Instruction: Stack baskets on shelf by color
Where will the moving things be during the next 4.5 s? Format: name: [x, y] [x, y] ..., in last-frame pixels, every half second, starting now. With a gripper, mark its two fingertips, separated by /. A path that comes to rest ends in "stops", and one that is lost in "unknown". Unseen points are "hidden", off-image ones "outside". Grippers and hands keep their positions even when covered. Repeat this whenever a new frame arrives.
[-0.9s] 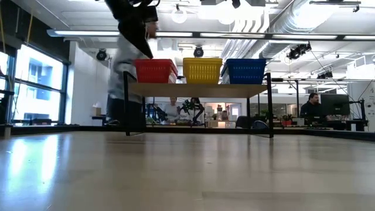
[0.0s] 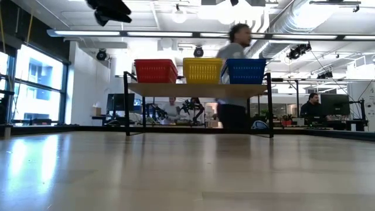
robot's left gripper: [132, 21]/[132, 14] [111, 29]/[110, 20] [106, 41]/[103, 31] [106, 61]/[103, 53] [106, 64]/[104, 57] stops
robot's right gripper: outside outside outside outside [292, 3]/[290, 11] [287, 50]/[285, 56] [288, 58]/[286, 64] stops

